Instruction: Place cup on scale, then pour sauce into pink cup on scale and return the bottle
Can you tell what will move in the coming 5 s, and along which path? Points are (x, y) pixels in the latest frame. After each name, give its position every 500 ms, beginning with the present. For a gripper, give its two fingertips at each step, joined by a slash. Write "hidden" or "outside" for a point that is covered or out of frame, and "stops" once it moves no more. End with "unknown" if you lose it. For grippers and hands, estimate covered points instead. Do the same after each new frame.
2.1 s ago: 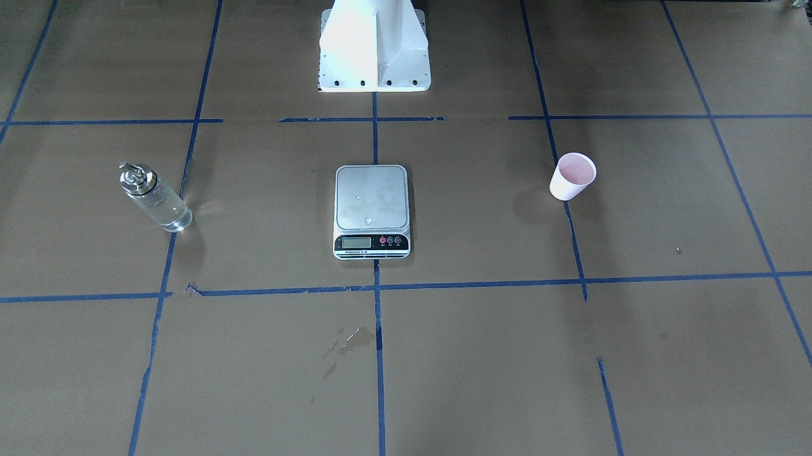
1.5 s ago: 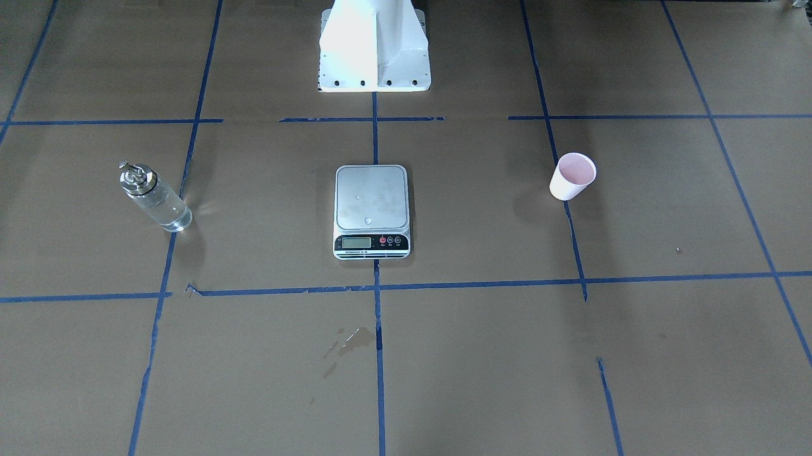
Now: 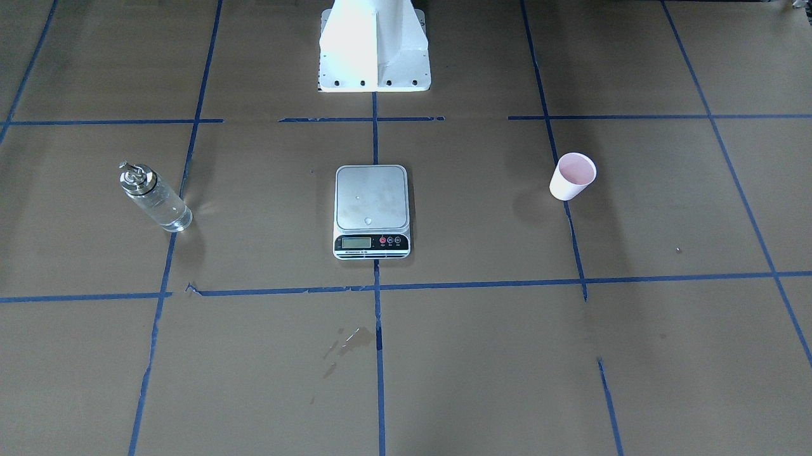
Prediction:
pink cup: (572, 176) (572, 176) (572, 176) (572, 176) (572, 176) (572, 176) (570, 176) (566, 177) (561, 177) (536, 187) (497, 190)
right gripper: outside outside outside (645, 192)/(674, 202) (621, 185)/(649, 195) (597, 179)/(623, 188) (584, 175)/(606, 183) (584, 177)/(597, 182) (584, 179)/(589, 181) (558, 190)/(563, 193) (518, 192)/(523, 196)

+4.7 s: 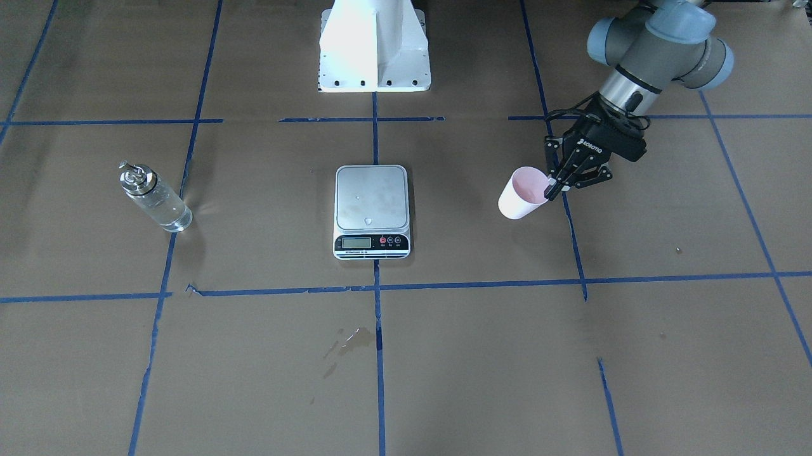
pink cup: (524, 193) (473, 188) (422, 183) (371, 178) (371, 183) (375, 186) (378, 188) stops
right gripper: (546, 195)/(551, 199) (494, 190)/(499, 193) (442, 184)/(447, 187) (390, 179)/(395, 181) (390, 184)/(395, 186) (386, 180)/(404, 185) (380, 174)/(413, 182) (380, 169)/(428, 181) (508, 191)/(562, 199) (636, 213)/(696, 218) outside

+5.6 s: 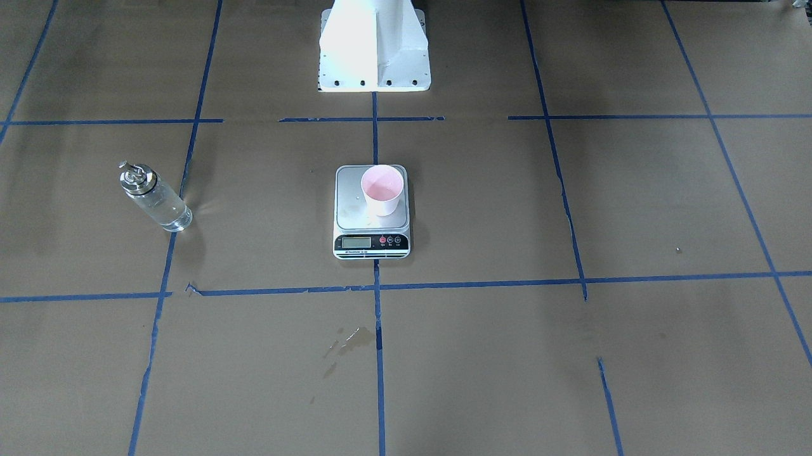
left gripper: outside outside outside (68, 140)/(119, 133) (115, 148)/(165, 146) (120, 163)/(173, 161) (125, 177)/(182, 176) (129, 188)/(186, 188) (132, 197)/(187, 196) (135, 206)/(189, 205) (135, 210)/(182, 209)

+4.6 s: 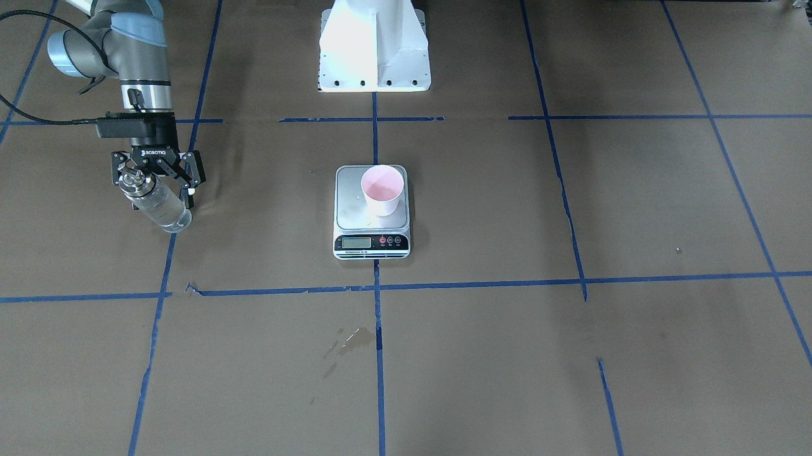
clear glass bottle with metal spout: (156, 198) (155, 199) (154, 200) (156, 199) (159, 199) (176, 203) (181, 206) (187, 209) (223, 205) (243, 200) (258, 199)
left gripper: (136, 208)/(189, 206) (135, 211)/(181, 210) (135, 213)/(176, 211) (135, 214)/(179, 211) (137, 215)/(183, 211) (153, 219)/(203, 214) (158, 222)/(207, 218) (164, 225)/(213, 222) (198, 221)/(247, 223) (220, 212)/(265, 216) (239, 208)/(278, 214)

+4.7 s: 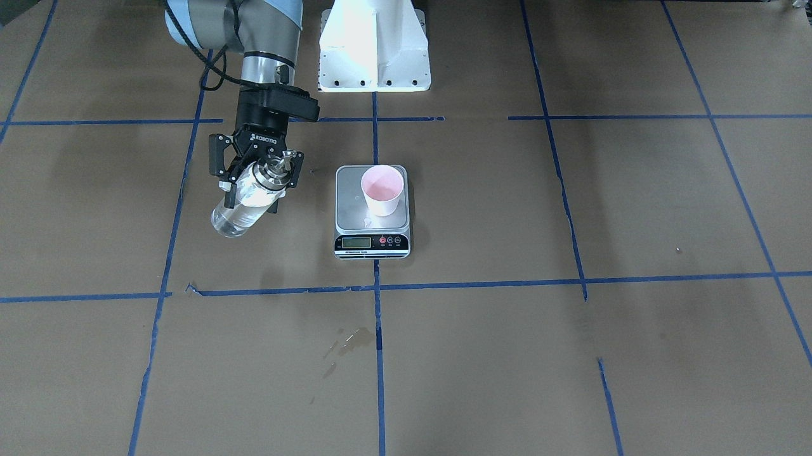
clear glass bottle with metal spout: (251, 198) (264, 200) (277, 203) (287, 204) (287, 200) stops
left gripper: (230, 208)/(273, 213) (247, 209)/(283, 216) (265, 210)/(293, 218) (280, 209)/(300, 220) (285, 204)/(299, 217) (289, 199)/(297, 214) stops

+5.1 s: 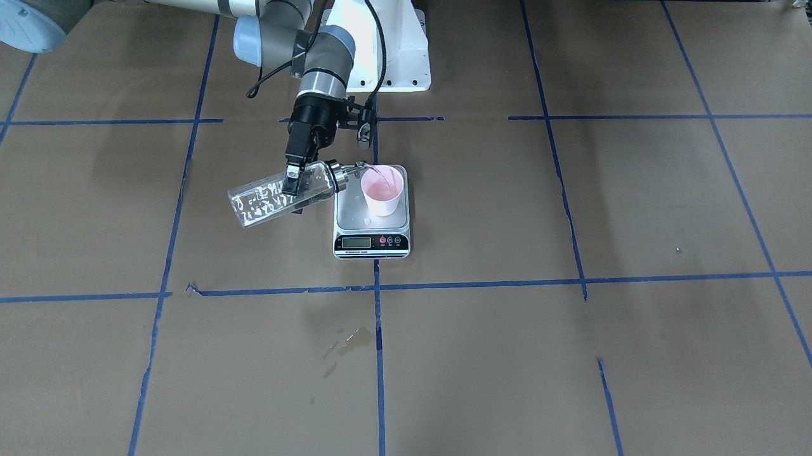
clear glass bottle with metal spout: (287, 194) (297, 188) (308, 183) (299, 172) (270, 157) (220, 163) (195, 175) (181, 187) (179, 188) stops
left gripper: (288, 195)/(298, 213) (290, 194)/(313, 205) (292, 193)/(329, 197) (278, 186)/(322, 185) (249, 173)/(293, 170) (199, 179)/(243, 177) (174, 191)/(217, 188) (161, 201)/(203, 199) (158, 202)/(201, 199) stops

